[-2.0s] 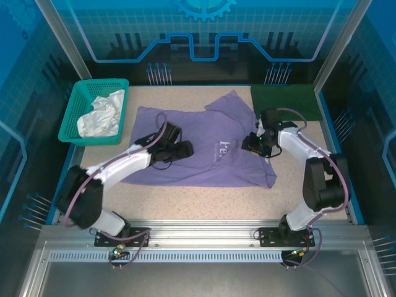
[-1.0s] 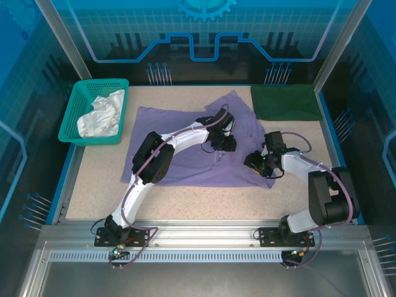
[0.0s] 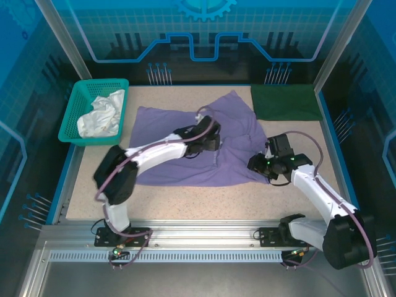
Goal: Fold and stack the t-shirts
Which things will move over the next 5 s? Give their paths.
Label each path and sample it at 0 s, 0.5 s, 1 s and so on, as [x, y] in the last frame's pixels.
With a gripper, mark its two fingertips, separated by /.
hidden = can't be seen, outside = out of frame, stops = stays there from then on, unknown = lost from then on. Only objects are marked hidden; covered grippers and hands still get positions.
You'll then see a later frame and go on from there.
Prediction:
purple t-shirt: [198, 145] [197, 145] [197, 146] [197, 146] [198, 149] [200, 156] [204, 161] stops
robot's left gripper: [199, 140]/[214, 141] [148, 178]/[157, 174] [140, 177]/[152, 170] [141, 175]/[149, 170] [137, 187]/[144, 181] [132, 195]/[140, 188] [135, 153]/[149, 143] [150, 106]/[164, 99] [140, 113]/[152, 105] [143, 117]/[155, 110] [143, 118]/[153, 111]
robot's right gripper: [250, 166]/[258, 170] [255, 177]/[260, 180] [255, 172]/[264, 176] [243, 181]/[251, 183] [243, 185]/[251, 189] [247, 197]/[255, 201] [245, 151]/[263, 159] [237, 90]/[245, 93] [235, 96]/[244, 99] [238, 97]/[247, 100] [238, 101]/[245, 103]

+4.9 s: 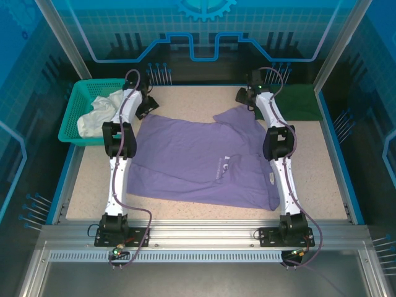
purple t-shirt: [204, 161] [204, 161] [204, 161] [204, 160] [205, 161] [205, 164] [203, 172] stops
robot's left gripper: [143, 117]/[153, 110] [144, 118]/[148, 115] [145, 116]/[145, 116] [150, 114]/[150, 114] [146, 117]/[146, 117] [139, 132]/[139, 132] [132, 142]/[132, 142] [129, 146]/[133, 143] [151, 139]/[163, 132] [211, 140]/[225, 133] [215, 150]/[226, 145]
robot's right gripper: [238, 99]/[246, 102] [241, 102]/[245, 103] [243, 103]/[243, 103] [244, 98]/[244, 98] [249, 100]/[250, 100] [256, 127]/[256, 127] [259, 147]/[260, 147] [257, 166]/[257, 166] [253, 191]/[263, 196] [266, 166]/[270, 170] [248, 150]/[254, 156]

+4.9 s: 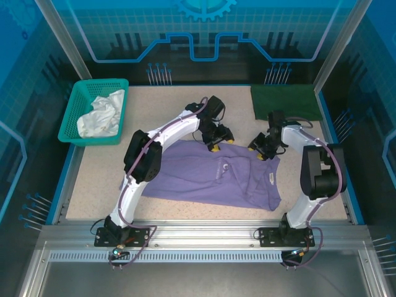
purple t-shirt: [202, 173] [202, 173] [202, 173] [202, 173] [202, 173] [202, 173] [207, 172] [212, 170] stops
robot's left gripper: [219, 150]/[230, 144] [200, 146]/[211, 142] [196, 152]/[208, 149] [196, 152]/[208, 149] [194, 150]/[208, 145] [157, 137]/[165, 134] [144, 139]/[152, 137] [145, 131]/[156, 127] [145, 150]/[154, 146] [148, 145]/[150, 145] [138, 140]/[147, 137]
robot's right gripper: [250, 150]/[256, 156] [243, 153]/[249, 158] [243, 161]/[244, 162] [233, 168]/[233, 168] [218, 168]/[227, 170] [257, 148]/[261, 151] [270, 151]/[275, 155] [263, 140]/[272, 148] [256, 150]/[265, 157] [256, 155]/[265, 162] [255, 155]/[266, 163]

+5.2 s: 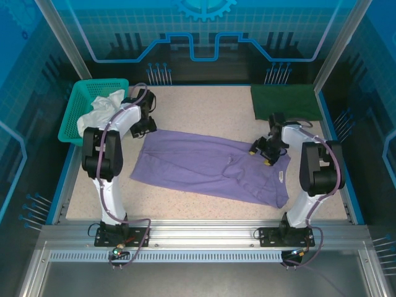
purple t-shirt: [212, 168] [198, 163] [184, 158] [174, 151] [174, 150] [179, 149] [183, 147] [186, 147] [190, 147] [194, 148] [209, 152]
robot's left gripper: [138, 135]/[149, 132] [154, 154]/[166, 151] [136, 174]/[148, 168] [131, 179]/[145, 172] [133, 154]/[145, 148] [133, 173]/[144, 166] [149, 176]/[160, 170] [159, 170]/[172, 162] [168, 140]/[172, 138] [156, 162]/[161, 160] [175, 171]/[183, 168]
robot's right gripper: [252, 154]/[263, 162] [239, 159]/[251, 164] [212, 137]/[224, 140] [196, 116]/[208, 122] [213, 117]/[225, 124] [219, 132]/[230, 138] [220, 113]/[231, 121] [229, 114]/[241, 122] [197, 165]/[201, 166] [198, 174]/[201, 174] [230, 174]/[235, 175]

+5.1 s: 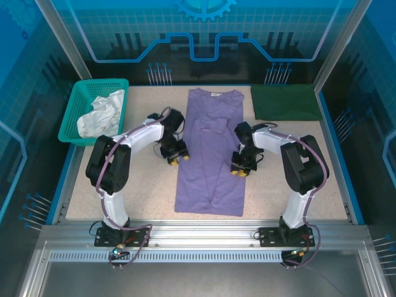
purple t-shirt: [212, 153] [215, 152] [217, 151] [216, 150] [216, 148] [216, 148] [216, 148] [216, 148] [216, 150] [217, 144] [218, 135]
robot's left gripper: [178, 163]/[186, 160] [202, 123]/[209, 119] [209, 116]/[215, 112] [203, 121]/[213, 112] [178, 176]/[188, 171] [174, 202]/[184, 198] [176, 207]/[183, 205] [179, 203]/[183, 203] [181, 204]/[182, 204] [179, 203]/[180, 203] [186, 152]/[186, 152]
robot's right gripper: [234, 174]/[239, 175] [236, 169]/[246, 173] [238, 169]/[250, 175] [242, 187]/[255, 194] [239, 204]/[250, 209] [241, 206]/[247, 209] [240, 203]/[244, 205] [242, 205]/[245, 206] [244, 207]/[244, 207] [244, 209]/[245, 209] [246, 161]/[247, 161]

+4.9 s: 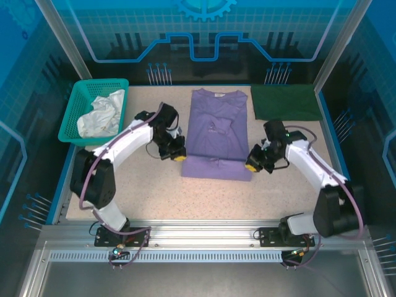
purple t-shirt: [218, 135] [218, 129] [217, 129] [217, 129] [210, 140] [210, 148] stops
robot's left gripper: [184, 159]/[184, 159] [187, 131]/[187, 131] [177, 127]/[187, 121] [202, 143]/[205, 142] [186, 170]/[188, 170] [177, 173]/[182, 172] [188, 164]/[198, 162] [186, 157]/[198, 155] [187, 143]/[196, 140] [218, 157]/[221, 156] [208, 151]/[212, 151]
robot's right gripper: [247, 167]/[247, 167] [243, 140]/[243, 141] [246, 128]/[255, 141] [231, 155]/[233, 157] [227, 172]/[228, 172] [229, 176]/[232, 177] [232, 167]/[234, 168] [232, 156]/[235, 157] [233, 142]/[236, 144] [234, 152]/[236, 153] [234, 154]/[236, 155]

